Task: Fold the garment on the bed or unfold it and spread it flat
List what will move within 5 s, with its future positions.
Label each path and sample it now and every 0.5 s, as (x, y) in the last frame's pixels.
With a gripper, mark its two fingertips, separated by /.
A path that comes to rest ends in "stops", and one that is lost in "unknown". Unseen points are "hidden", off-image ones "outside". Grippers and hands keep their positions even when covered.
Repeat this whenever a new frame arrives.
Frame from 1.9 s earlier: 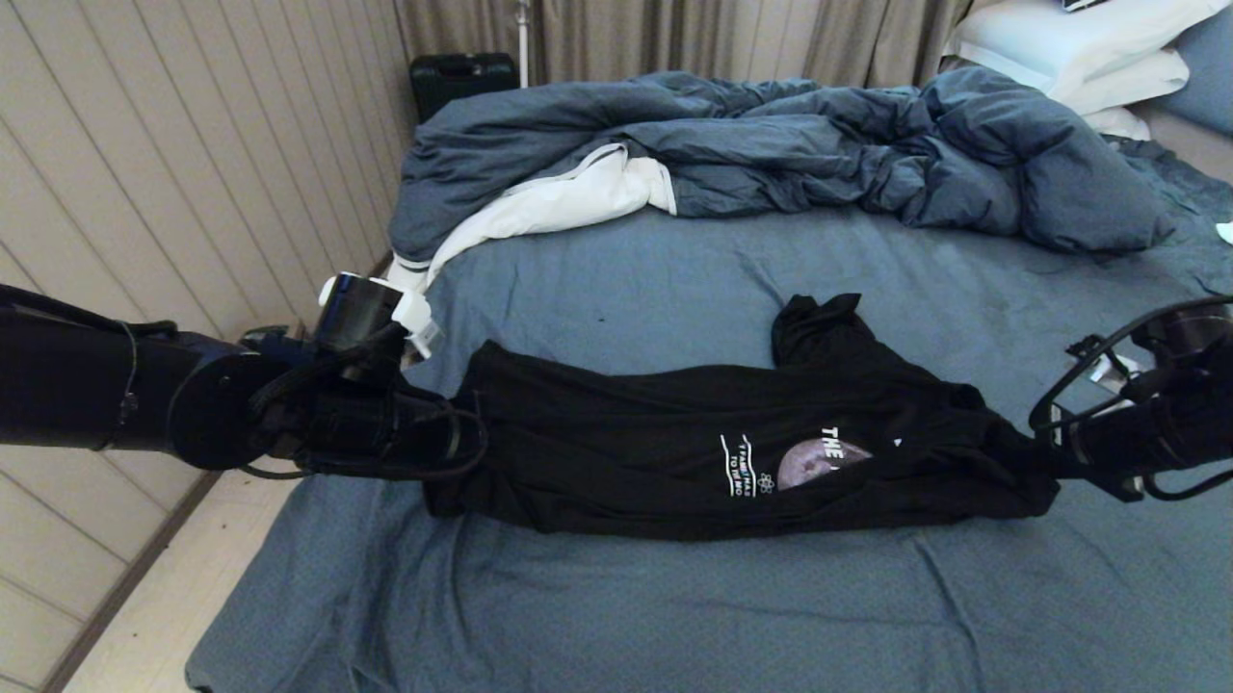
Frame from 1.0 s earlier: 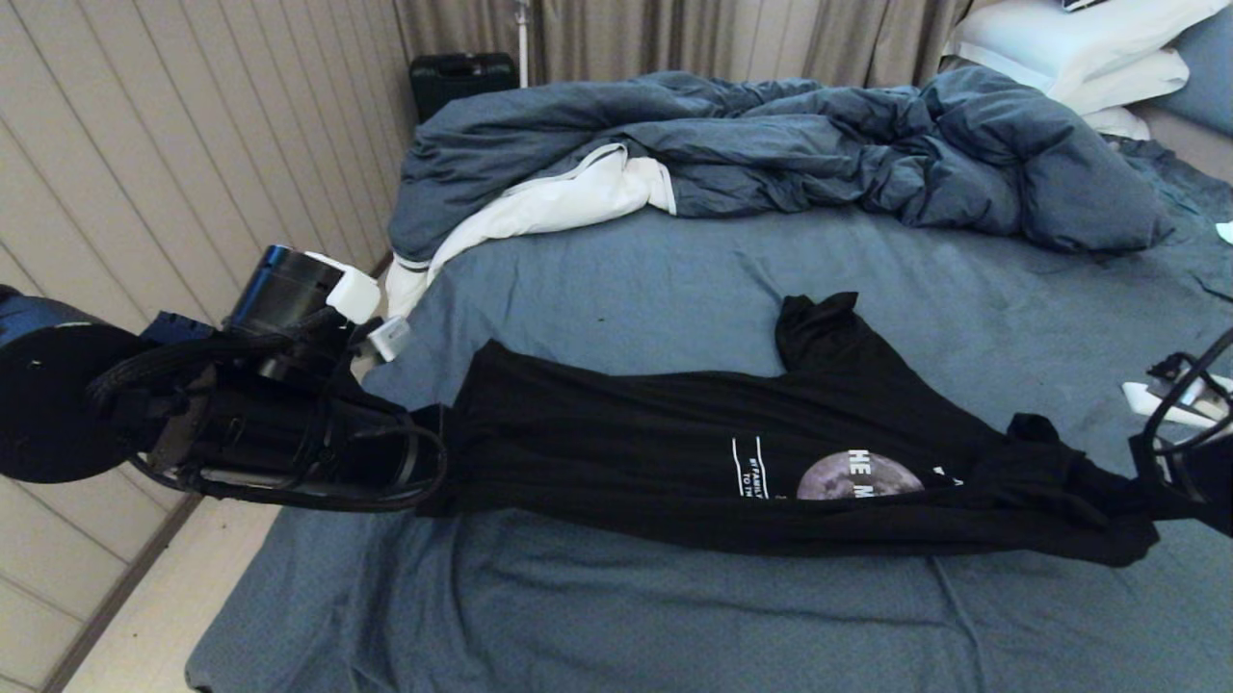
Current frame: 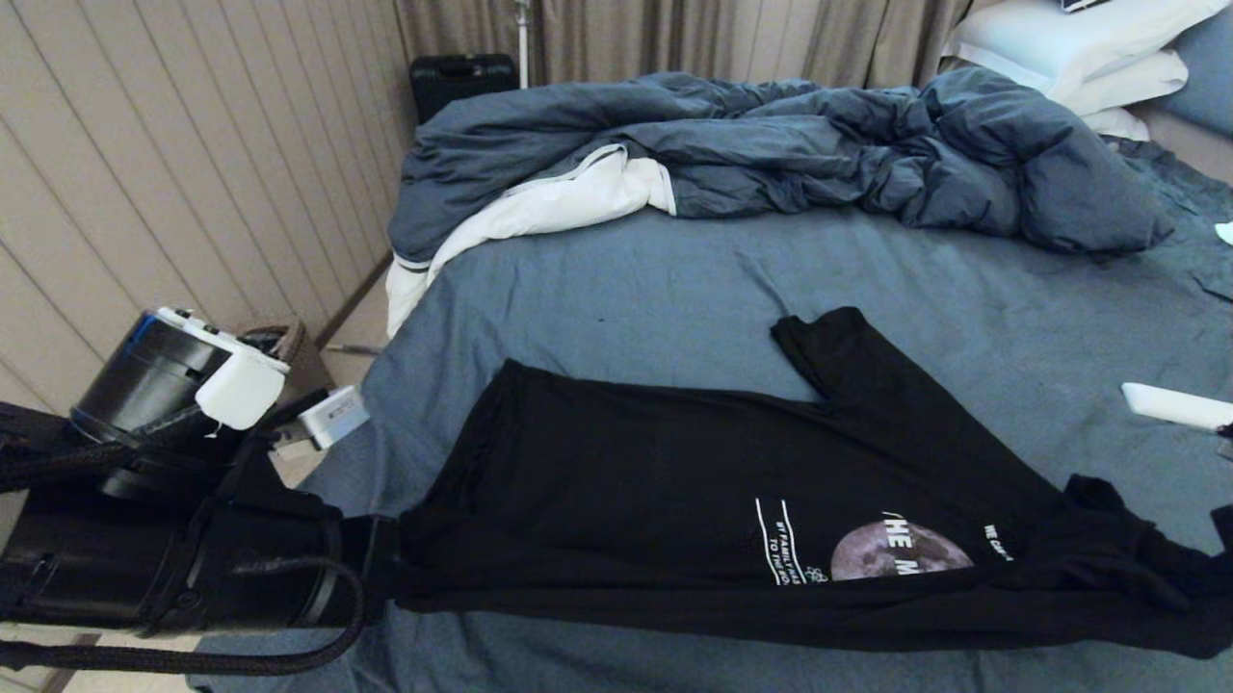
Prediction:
black T-shirt: (794, 510) (788, 530) (796, 523) (792, 525) (787, 529) (786, 529) (785, 531) (774, 539) stops
robot's left gripper: (414, 597)/(416, 597) (408, 644)/(411, 644) (438, 601)/(440, 601) (426, 604)/(428, 604) (420, 606)/(422, 606) (416, 616)/(418, 616) (420, 612)/(423, 612) (392, 612)/(453, 611) (352, 554)/(443, 545) (382, 536)/(395, 534) (404, 506)/(406, 505)
robot's right gripper: (1166, 607)/(1171, 610) (1175, 645)/(1180, 648) (1148, 626)/(1153, 628) (1127, 622)/(1169, 641) (1121, 608)/(1197, 641) (1125, 601)/(1217, 636) (1089, 616)/(1180, 648) (1082, 618)/(1173, 650) (1074, 624)/(1165, 655) (1076, 630)/(1167, 661) (1060, 638)/(1148, 668)

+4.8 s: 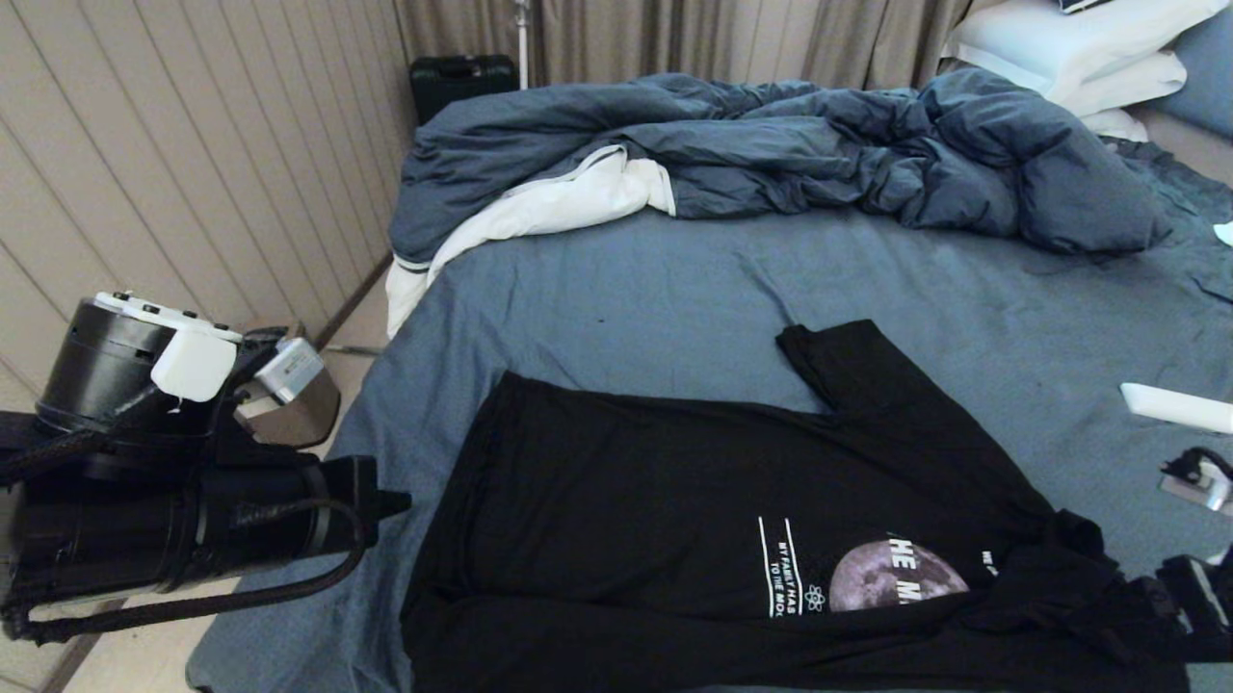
robot's left gripper: (396, 519)/(398, 519) (407, 502)/(409, 501) (400, 512)/(403, 512) (404, 503)/(406, 503) (396, 468)/(398, 468) (397, 467)/(399, 466) (396, 468)/(398, 468) (395, 468)/(397, 467) (398, 458)/(400, 457) (444, 458)/(446, 457) (566, 553)/(569, 554)
robot's right gripper: (1071, 636)/(1161, 667) (1049, 643)/(1124, 670) (1067, 643)/(1071, 644) (1050, 595)/(1052, 596) (1007, 509)/(1010, 510) (955, 472)/(957, 473) (939, 469)/(948, 473) (921, 449)/(969, 472) (920, 428)/(984, 458) (989, 433)/(1023, 448) (1001, 459)/(1003, 460)

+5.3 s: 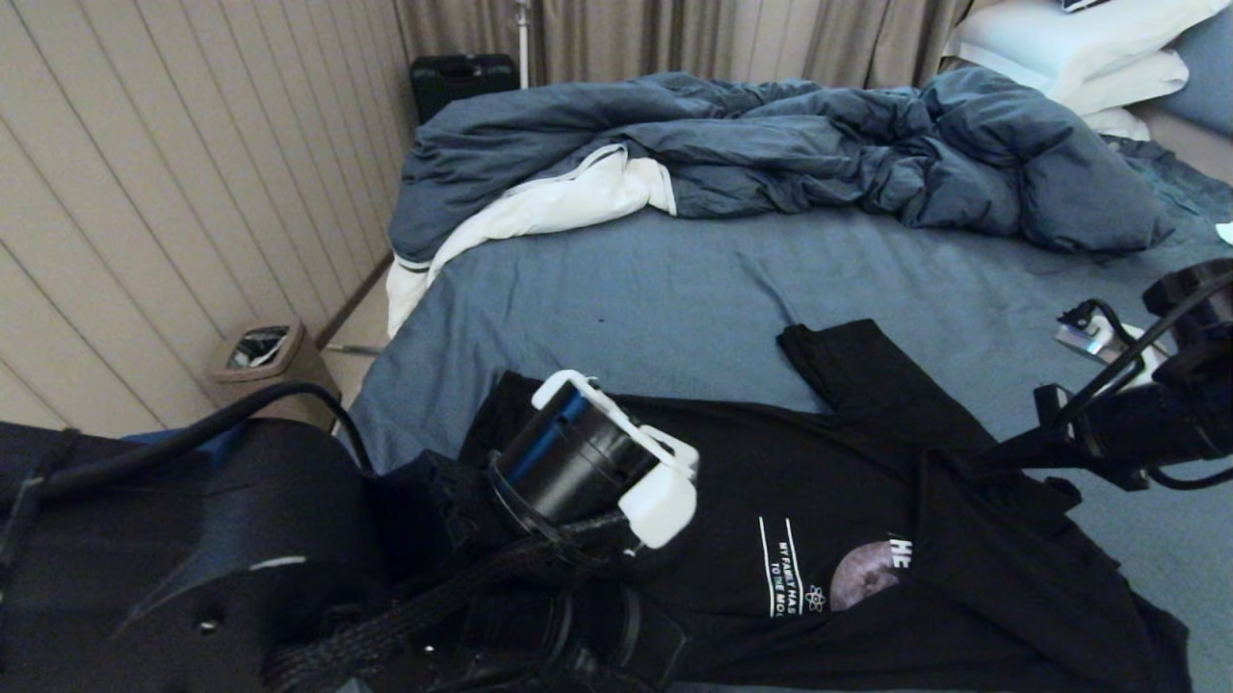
robot's left gripper: (636, 620)/(638, 622) outside (705, 634)/outside (675, 595)/outside (695, 612)/(724, 652) (698, 596)/(700, 598) (671, 532)/(673, 534) (665, 524)/(684, 553) (663, 477)/(712, 545) (657, 558)/(702, 608) outside

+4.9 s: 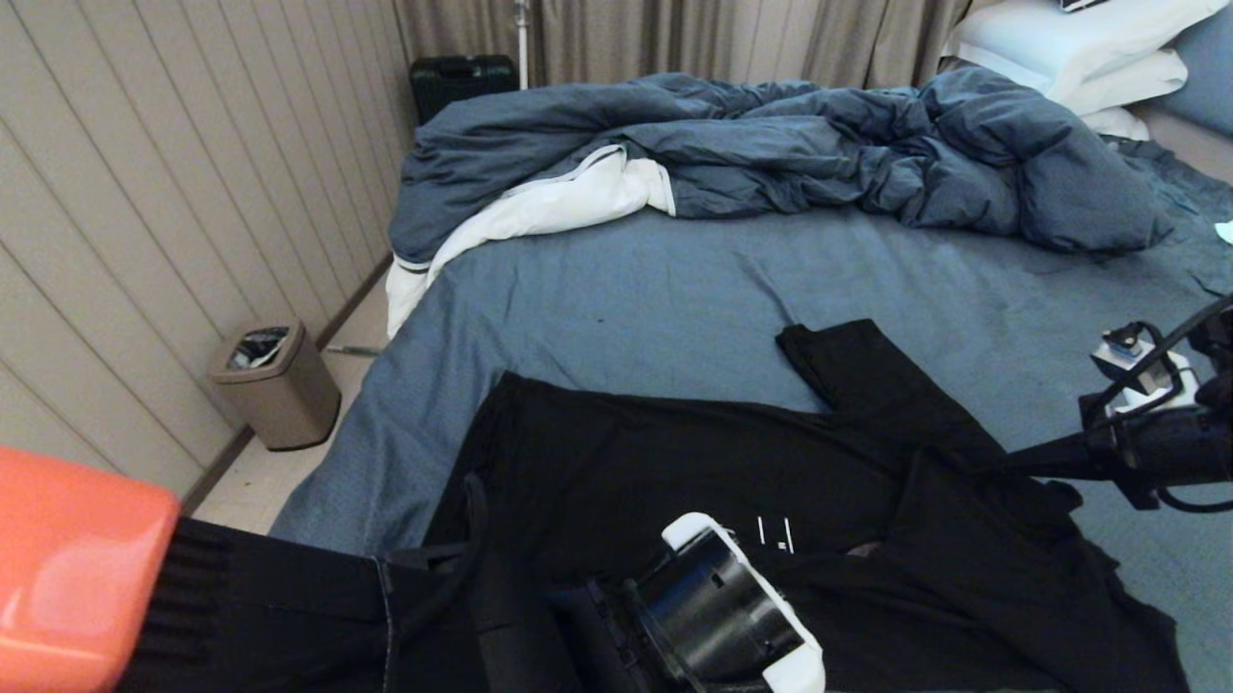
robot's left gripper: outside (616, 676)/(617, 678) (591, 650)/(592, 652) (555, 582)/(557, 583) (527, 498)/(529, 499) (511, 495)/(513, 496) (523, 627)/(525, 629) (536, 680)/(538, 683) (483, 637)/(484, 639) (483, 569)/(484, 571) (478, 511)/(479, 512)

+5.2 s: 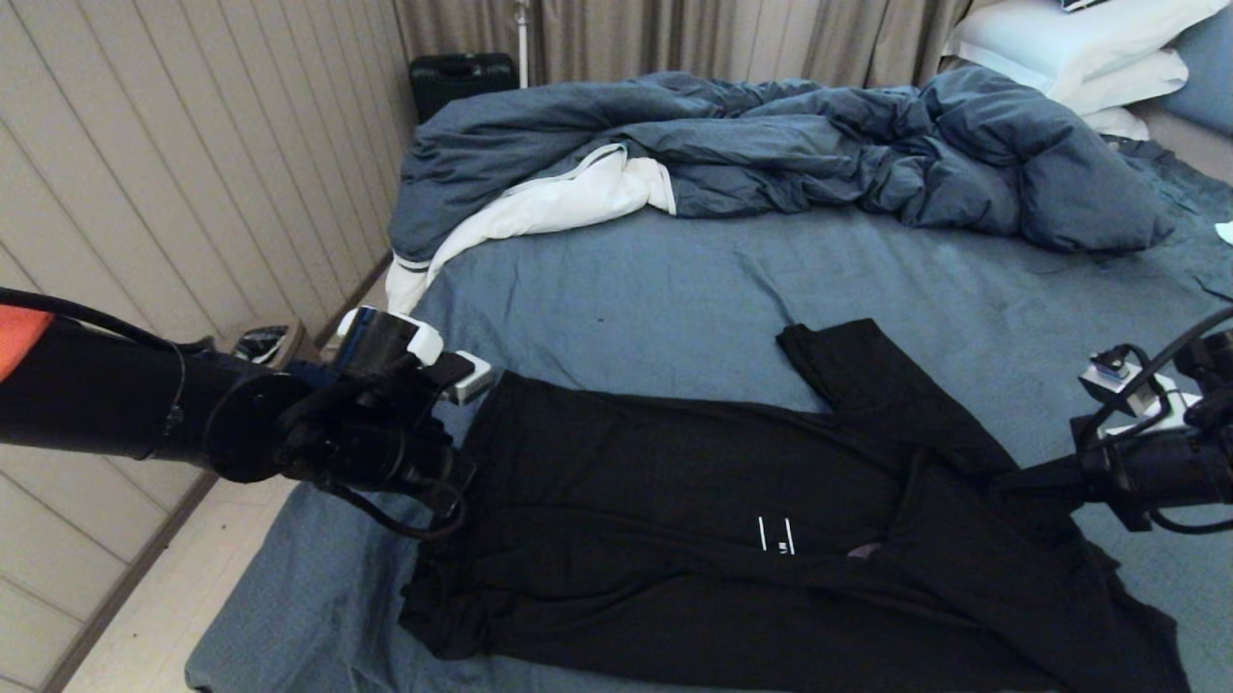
robot's left gripper: (465, 486)/(467, 487) (437, 403)/(439, 403) (396, 435)/(398, 434) (404, 404)/(406, 404) (404, 432)/(406, 432) (410, 387)/(449, 382) (410, 383)/(468, 375) (409, 380)/(475, 374) (435, 381)/(500, 381) (464, 382)/(528, 393) (476, 392)/(540, 404)
robot's right gripper: (992, 496)/(994, 497) (1003, 478)/(1005, 479) (1033, 459)/(1034, 461) (1034, 444)/(1035, 445) (1036, 453)/(1038, 455) (1038, 429)/(1040, 430) (1006, 415)/(1017, 421) (944, 376)/(986, 395) (920, 383)/(974, 407) (919, 389)/(978, 415) (917, 391)/(977, 419)

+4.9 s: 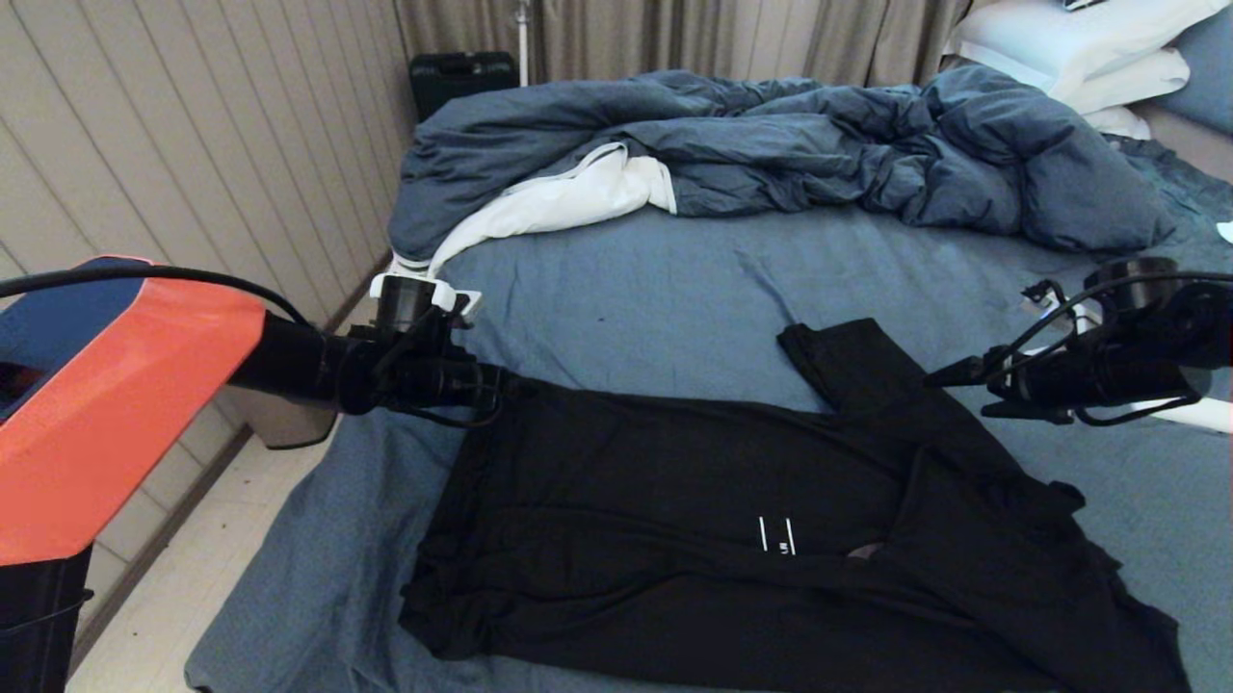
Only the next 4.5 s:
black T-shirt: (782, 531) (782, 531) (781, 530) (787, 536) (793, 543) (798, 547) (799, 549) (804, 547) (809, 548) (814, 550)
robot's left gripper: (471, 390)/(535, 401) (493, 398)/(528, 404) (504, 380)/(505, 380) (484, 391)/(486, 391) (481, 463)/(483, 464) (478, 487)/(479, 488) (480, 507)/(482, 508) (486, 539)/(488, 539) (478, 559)/(479, 559) (468, 559)/(470, 559)
robot's right gripper: (918, 390)/(978, 418) (917, 392)/(978, 420) (917, 395)/(978, 423) (920, 400)/(982, 430) (918, 390)/(979, 418) (903, 393)/(961, 420) (896, 391)/(931, 407) (910, 389)/(912, 390) (945, 361)/(947, 362) (1013, 368)/(1015, 369)

